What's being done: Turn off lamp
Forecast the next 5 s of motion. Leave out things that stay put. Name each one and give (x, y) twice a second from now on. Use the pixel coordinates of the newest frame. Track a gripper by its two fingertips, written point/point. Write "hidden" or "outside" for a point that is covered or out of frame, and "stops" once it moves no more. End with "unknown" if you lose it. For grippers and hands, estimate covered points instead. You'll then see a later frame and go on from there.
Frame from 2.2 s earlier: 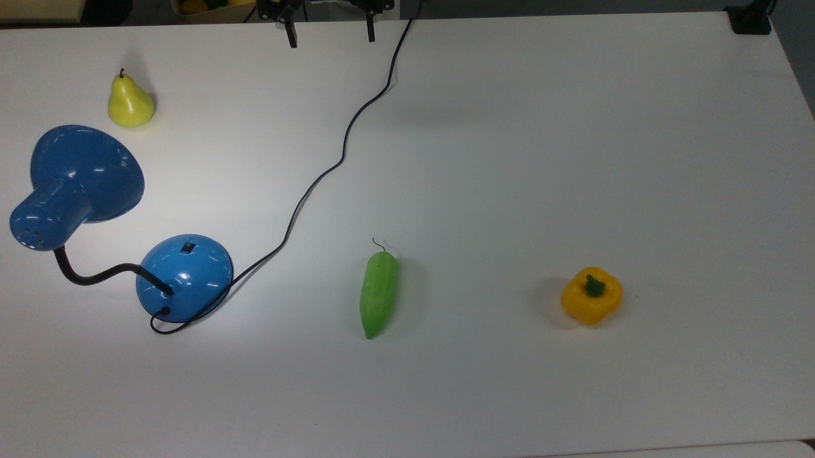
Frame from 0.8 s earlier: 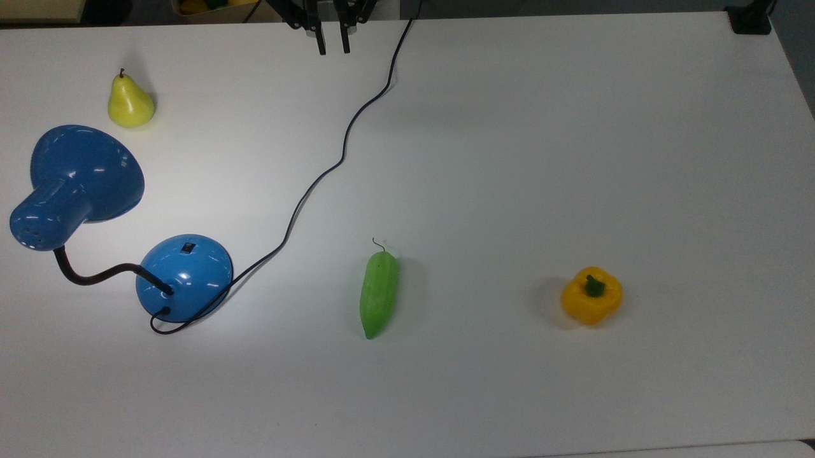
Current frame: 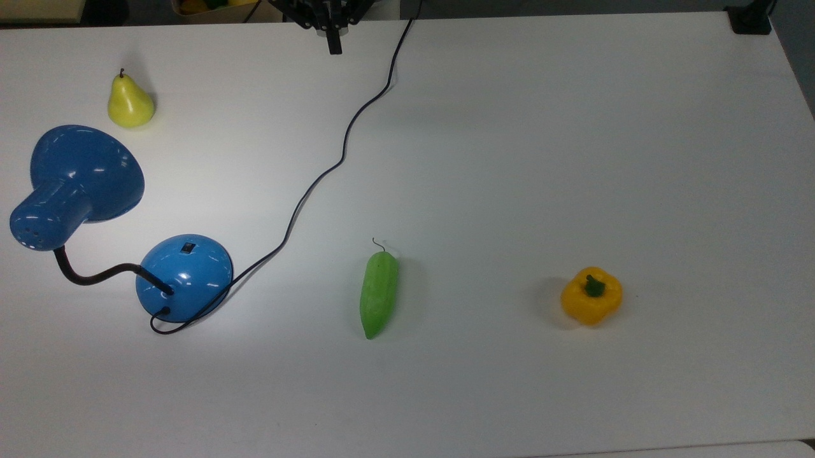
gripper: (336, 51)/(336, 50) (341, 51)/(342, 51) (328, 52)/(328, 52) (291, 66)/(292, 66) (271, 99)/(271, 99) (260, 133)/(261, 133) (228, 171)/(229, 172) (201, 201)/(202, 201) (181, 218)/(182, 218) (179, 233)/(180, 233) (178, 242)/(179, 242)

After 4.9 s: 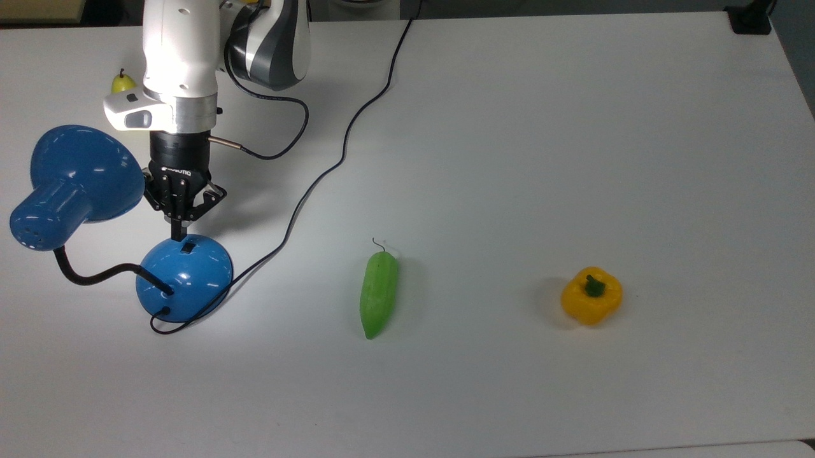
gripper: (179, 238)/(180, 239) (180, 246)/(181, 246) (183, 247)/(183, 248) (184, 248)/(184, 248) (184, 247)/(185, 248) (185, 245)/(186, 246) (207, 204)/(219, 207) (207, 139)/(262, 149) (229, 49)/(289, 62) (294, 20)/(360, 31) (336, 30)/(404, 29)

